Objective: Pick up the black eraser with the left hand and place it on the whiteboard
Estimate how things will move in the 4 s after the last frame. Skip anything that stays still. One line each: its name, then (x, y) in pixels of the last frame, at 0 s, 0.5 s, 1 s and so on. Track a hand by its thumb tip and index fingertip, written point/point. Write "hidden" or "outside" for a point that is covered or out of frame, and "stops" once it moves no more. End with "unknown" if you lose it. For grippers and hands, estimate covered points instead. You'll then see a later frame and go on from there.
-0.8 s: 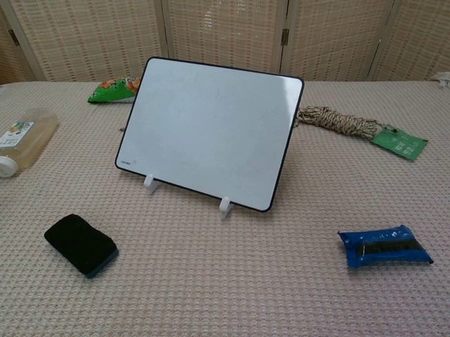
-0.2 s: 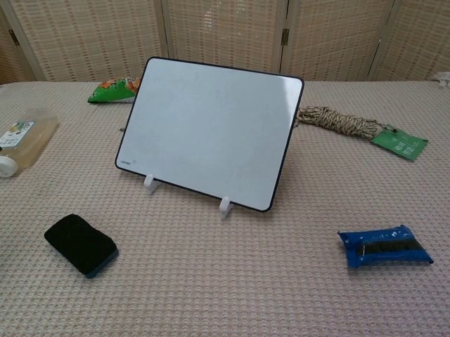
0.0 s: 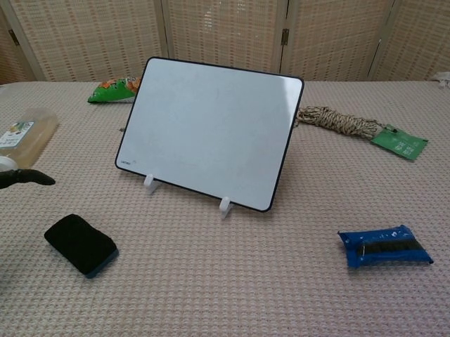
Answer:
black eraser with blue base: (81, 245) (81, 245) (81, 245) (96, 195) (118, 148) (165, 120) (190, 131) (200, 135) (202, 135)
left robot hand: (0, 240)/(54, 183) (39, 252)/(94, 209) (51, 258)/(95, 225) (74, 207)/(100, 175) (103, 160)/(114, 129) (153, 134)/(160, 104) (178, 143)/(186, 115) (189, 147)/(200, 113) (194, 147)/(209, 104)

